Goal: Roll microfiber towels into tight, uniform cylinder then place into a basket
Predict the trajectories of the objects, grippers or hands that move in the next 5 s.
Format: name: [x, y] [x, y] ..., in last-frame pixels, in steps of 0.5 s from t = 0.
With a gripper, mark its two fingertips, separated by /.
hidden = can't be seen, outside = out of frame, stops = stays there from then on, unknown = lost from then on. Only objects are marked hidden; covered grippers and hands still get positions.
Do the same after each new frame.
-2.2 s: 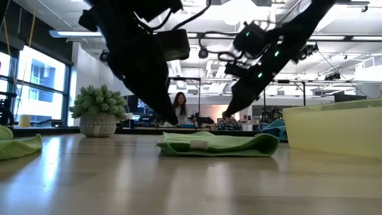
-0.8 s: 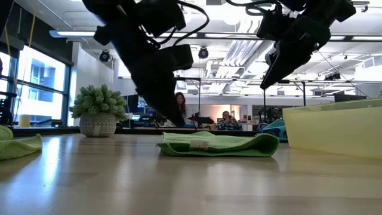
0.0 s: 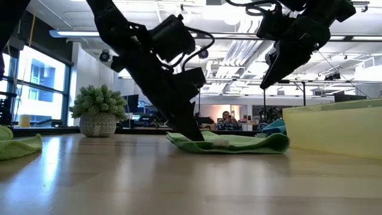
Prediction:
green microfiber towel: [229, 143] [220, 141] [220, 141] [213, 141] [201, 142] stops
pale yellow plastic basket: [339, 128] [339, 128] [339, 128] [339, 128] [339, 128] [340, 128] [347, 128] [355, 128] stops
robot's left gripper: [201, 135]/[203, 136] [211, 107]/[214, 105] [201, 117]/[197, 117] [177, 143]/[176, 143] [170, 131]/[167, 132] [151, 128]/[137, 134] [154, 128]/[141, 136] [157, 122]/[143, 132] [166, 125]/[151, 135] [165, 128]/[151, 138] [172, 132]/[158, 141]
robot's right gripper: [265, 84]/[262, 88] [263, 83]/[260, 86] [254, 79]/[249, 81] [252, 92]/[247, 93] [260, 109]/[248, 110] [263, 130]/[245, 124] [292, 141]/[275, 138] [262, 115]/[246, 110] [257, 143]/[241, 136] [250, 143]/[240, 138] [245, 141]/[245, 141]

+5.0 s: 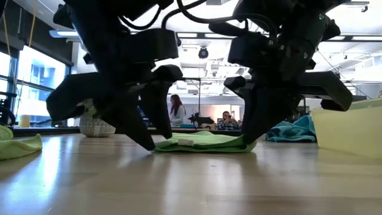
green microfiber towel: [202, 142] [203, 142] [206, 141] [203, 137] [200, 137] [199, 138] [195, 142] [198, 141] [197, 141] [196, 142] [193, 140]
robot's left gripper: [172, 132]/[158, 141] [165, 145]/[161, 149] [162, 138]/[162, 138] [162, 119]/[162, 119] [164, 129]/[165, 129] [160, 133]/[160, 133] [159, 133]/[159, 133] [159, 132]/[160, 132] [159, 132]/[160, 132] [160, 131]/[161, 131] [149, 110]/[149, 112]
robot's right gripper: [245, 141]/[245, 141] [247, 142]/[246, 141] [248, 135]/[248, 135] [241, 125]/[241, 125] [239, 127]/[237, 127] [236, 106]/[233, 108] [239, 146]/[237, 144] [238, 126]/[236, 125] [229, 135]/[228, 134] [239, 152]/[234, 148] [242, 159]/[238, 154]

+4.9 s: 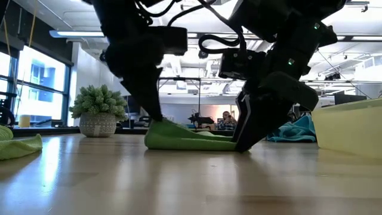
green microfiber towel: [192, 140] [193, 141] [193, 141] [192, 141] [191, 142] [191, 141] [188, 140] [185, 139] [180, 140] [177, 140] [175, 140]
robot's left gripper: [159, 111]/[159, 112] [113, 108]/[107, 113] [114, 91]/[112, 86] [144, 110]/[134, 113] [166, 133]/[162, 140] [159, 145]/[159, 145] [156, 124]/[156, 123] [150, 130]/[150, 129] [143, 139]/[143, 139] [146, 130]/[146, 129] [143, 138]/[144, 138]
robot's right gripper: [242, 158]/[238, 154] [245, 161]/[241, 156] [242, 159]/[238, 155] [235, 156]/[233, 153] [236, 156]/[234, 153] [235, 155]/[234, 154] [243, 157]/[243, 157] [238, 138]/[238, 138] [218, 141]/[218, 142] [226, 128]/[226, 129] [215, 134]/[215, 135]

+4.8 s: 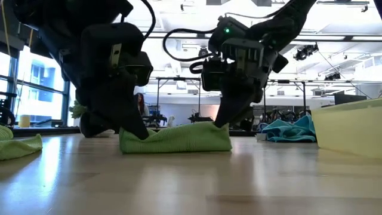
robot's left gripper: [148, 130]/[148, 130] [141, 140]/[142, 140] [141, 141]/[142, 140] [142, 140]/[143, 139] [142, 138]/[144, 133] [121, 118]/[116, 115] [133, 82]/[125, 78] [151, 109]/[144, 111] [150, 117]/[145, 125] [136, 137]/[137, 142] [140, 140]/[140, 140]
robot's right gripper: [217, 127]/[217, 128] [217, 134]/[216, 137] [225, 93]/[214, 96] [217, 140]/[209, 134] [224, 161]/[217, 154] [225, 162]/[218, 156] [225, 162]/[218, 156] [222, 160]/[215, 154] [220, 159]/[214, 153] [219, 152]/[212, 147] [227, 128]/[217, 124]

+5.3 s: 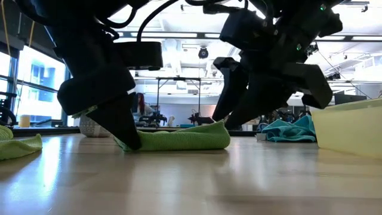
green microfiber towel: [174, 139] [172, 141] [163, 141] [155, 141] [149, 142] [144, 142] [145, 143] [149, 144] [152, 145] [151, 146] [150, 147]
robot's left gripper: [140, 140]/[140, 141] [140, 140]/[140, 141] [135, 139]/[135, 139] [127, 132]/[128, 131] [115, 138]/[118, 137] [102, 151]/[104, 150] [101, 153]/[103, 152] [101, 153]/[103, 153] [103, 153]/[104, 153] [98, 148]/[99, 146] [83, 152]/[85, 150]
robot's right gripper: [224, 125]/[214, 118] [218, 153]/[211, 144] [219, 156]/[219, 155] [220, 138]/[220, 138] [198, 142]/[198, 142] [206, 138]/[200, 139] [213, 131]/[199, 125] [207, 150]/[193, 140] [218, 150]/[216, 149] [232, 152]/[231, 152] [229, 151]/[225, 154]

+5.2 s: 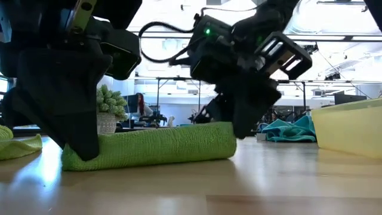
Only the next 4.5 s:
green microfiber towel: [149, 147] [149, 147] [148, 147] [148, 148] [149, 148] [148, 148] [147, 148] [145, 148] [139, 145] [134, 142]
robot's left gripper: [78, 155]/[80, 153] [82, 156]/[83, 154] [82, 156]/[84, 155] [87, 156]/[89, 154] [89, 155]/[91, 153] [91, 154]/[93, 152] [92, 153]/[93, 151] [92, 153]/[94, 151] [94, 152]/[97, 149] [88, 121]/[87, 114]
robot's right gripper: [238, 133]/[226, 142] [264, 95]/[240, 95] [230, 129]/[216, 126] [222, 129]/[207, 125] [227, 124]/[212, 117] [248, 109]/[227, 108] [233, 142]/[215, 137] [217, 155]/[201, 146] [213, 172]/[197, 161] [202, 176]/[201, 175]

